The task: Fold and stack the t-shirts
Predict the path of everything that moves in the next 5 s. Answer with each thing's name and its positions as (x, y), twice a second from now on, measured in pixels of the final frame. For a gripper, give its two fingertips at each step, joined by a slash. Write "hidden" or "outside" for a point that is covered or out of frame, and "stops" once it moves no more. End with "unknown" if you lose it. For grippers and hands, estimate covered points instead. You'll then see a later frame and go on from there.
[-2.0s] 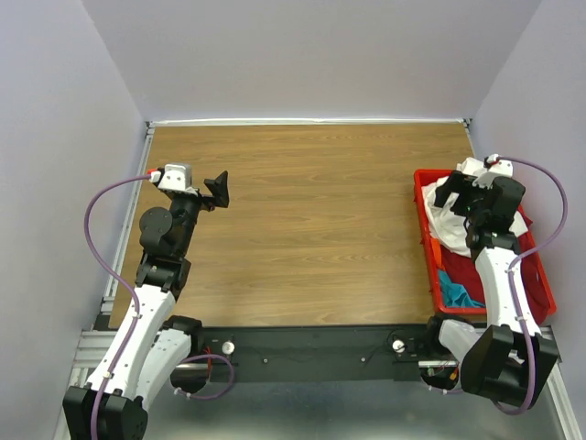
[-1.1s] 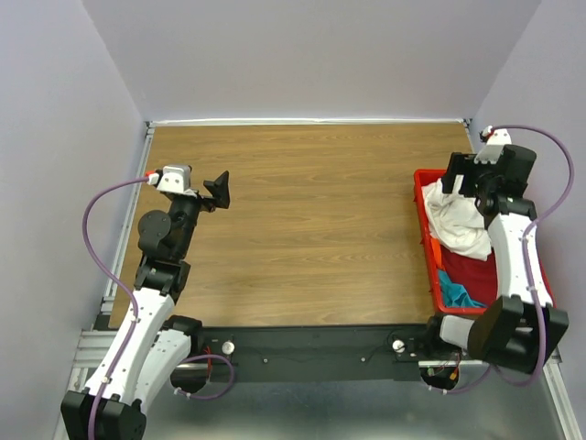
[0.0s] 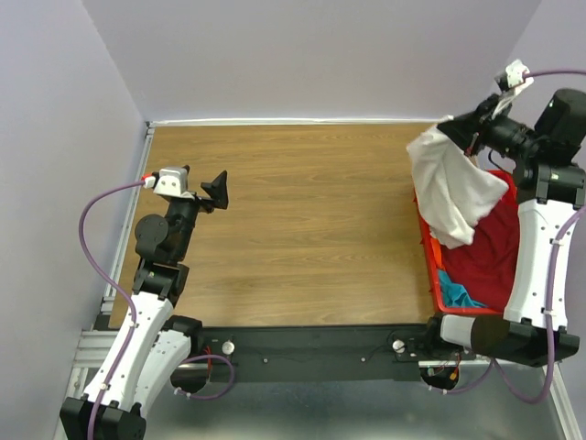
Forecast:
white t-shirt: (452, 185) (346, 179) (327, 212) (324, 216) (324, 216) (324, 216) (324, 216) (325, 216) (328, 202) (333, 178) (322, 186)
robot's left gripper: (190, 165)/(224, 170) (188, 165)/(222, 170) (195, 165)/(229, 174) (253, 171)/(274, 182) (275, 177)/(291, 185) (283, 179)/(298, 187) (285, 186)/(298, 193) (292, 189)/(292, 189) (287, 164)/(287, 164) (267, 137)/(267, 137) (213, 139)/(213, 139)
robot's right gripper: (438, 124)/(438, 124) (372, 103)/(372, 103) (345, 161)/(364, 148) (361, 211)/(378, 196) (340, 219)/(350, 212) (333, 213)/(341, 211) (331, 207)/(335, 206) (338, 205)/(338, 205) (357, 170)/(357, 170) (405, 121)/(405, 121) (466, 99)/(466, 99)

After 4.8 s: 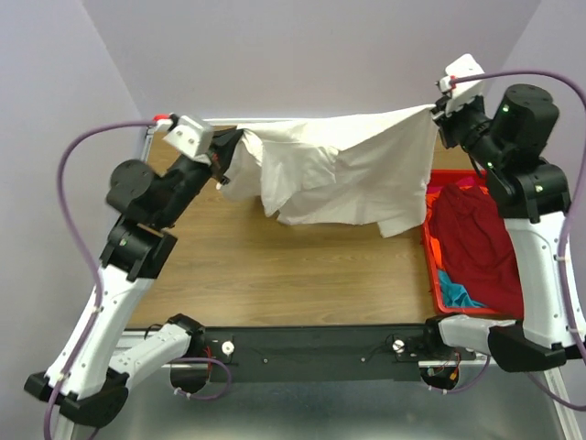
white t-shirt: (334, 169) (309, 206) (313, 247) (295, 229) stops
robot's left gripper: (241, 128)/(241, 128) (176, 168)/(176, 168) (222, 174)/(222, 174) (188, 141)/(207, 132) (208, 155)/(227, 155) (214, 180)/(236, 184) (209, 179)/(230, 184) (222, 187)/(243, 201) (221, 186)/(242, 202) (177, 205)/(197, 196) (189, 243)/(200, 234)
robot's right gripper: (434, 107)/(434, 107) (464, 115)/(464, 115) (385, 133)/(385, 133) (362, 142)/(383, 132) (355, 225)/(362, 207) (357, 285)/(354, 265) (361, 273)/(361, 273) (383, 289)/(381, 278) (360, 279)/(360, 261) (355, 272)/(357, 254) (358, 262)/(363, 244)

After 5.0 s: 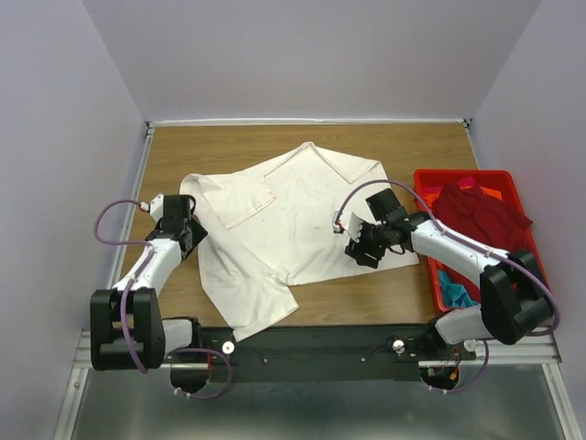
robot's left gripper: (189, 243)/(200, 234) (194, 243)/(196, 241) (172, 249)/(172, 248) (175, 216)/(187, 203) (221, 216)/(228, 213) (225, 223)/(232, 220) (222, 224)/(228, 221) (225, 226)/(230, 224) (226, 220)/(226, 220) (230, 195)/(230, 195) (233, 189)/(233, 189)
robot's right gripper: (358, 262)/(363, 244) (359, 259)/(363, 240) (358, 256)/(363, 238) (358, 258)/(363, 239) (358, 261)/(363, 243) (359, 261)/(363, 243) (359, 261)/(364, 243) (360, 261)/(364, 243) (363, 258)/(369, 241) (352, 193)/(361, 181) (344, 178)/(352, 170)

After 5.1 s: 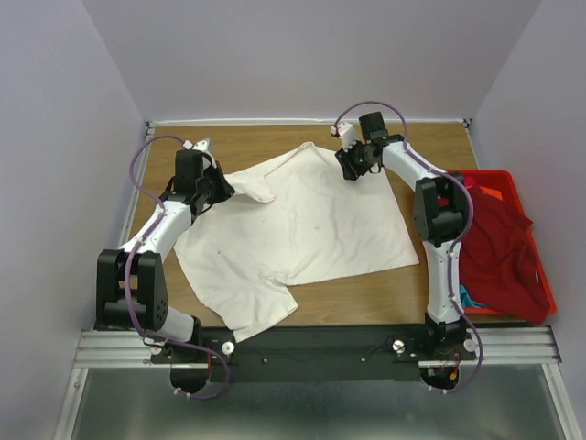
robot's left gripper: (234, 190)/(234, 190) (231, 189)/(231, 189) (211, 145)/(211, 145) (212, 125)/(212, 125) (205, 128)/(205, 128) (205, 127)/(205, 127) (201, 127)/(201, 127) (199, 144)/(199, 144) (197, 156)/(197, 156) (200, 177)/(200, 177) (200, 181)/(200, 181)
robot's right gripper: (344, 178)/(351, 171) (349, 180)/(349, 180) (360, 148)/(360, 148) (372, 136)/(372, 136) (378, 137)/(378, 137) (378, 142)/(378, 142) (379, 144)/(379, 144) (386, 145)/(386, 145) (390, 158)/(390, 158) (390, 169)/(390, 169) (391, 178)/(391, 178)

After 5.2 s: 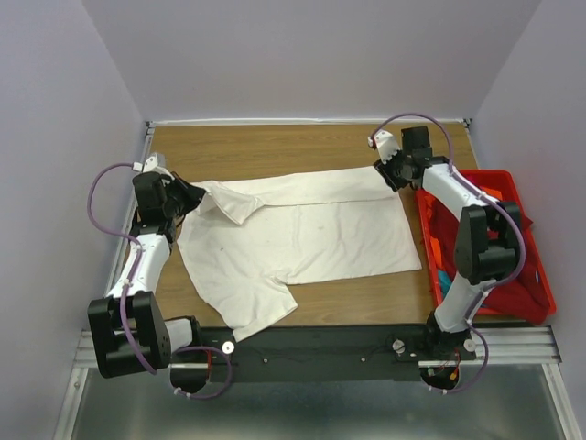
robot's left gripper: (203, 190)/(203, 190) (208, 201)/(208, 201) (208, 202)/(208, 202) (209, 205)/(209, 205) (209, 205)/(209, 205) (209, 205)/(209, 205) (213, 209)/(213, 209) (222, 227)/(222, 227) (236, 236)/(236, 236) (239, 243)/(239, 243) (238, 243)/(238, 243)
robot's right gripper: (386, 184)/(395, 175) (297, 219)/(297, 203) (247, 225)/(249, 212) (235, 230)/(237, 218) (236, 226)/(237, 222) (239, 224)/(239, 224) (251, 224)/(251, 224) (262, 225)/(262, 225) (266, 221)/(266, 221) (267, 222)/(267, 222) (270, 218)/(270, 218)

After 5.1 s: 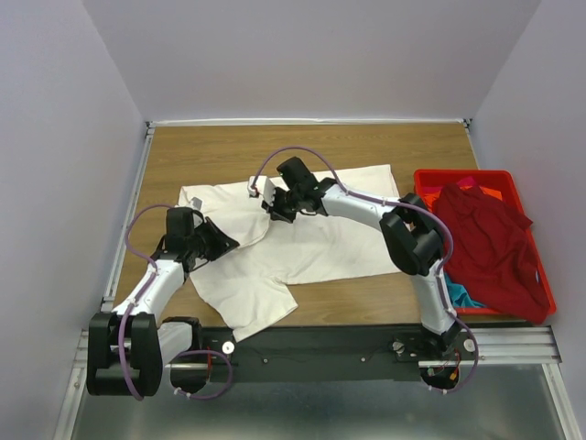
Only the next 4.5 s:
white t-shirt: (293, 239) (293, 239) (293, 239) (293, 239) (293, 239) (293, 237) (298, 216) stops
robot's left gripper: (238, 243)/(238, 243) (230, 235)/(237, 231) (194, 194)/(204, 187) (189, 188)/(194, 184) (191, 193)/(196, 189) (191, 190)/(195, 187) (188, 186)/(191, 183) (173, 157)/(181, 152) (196, 138)/(226, 145) (179, 157)/(200, 159)
robot's right gripper: (272, 218)/(272, 218) (283, 219)/(285, 207) (330, 179)/(339, 168) (373, 166)/(384, 165) (377, 171)/(389, 171) (383, 166)/(383, 166) (382, 134)/(382, 134) (376, 138)/(392, 137) (339, 208)/(342, 186) (319, 287)/(311, 265)

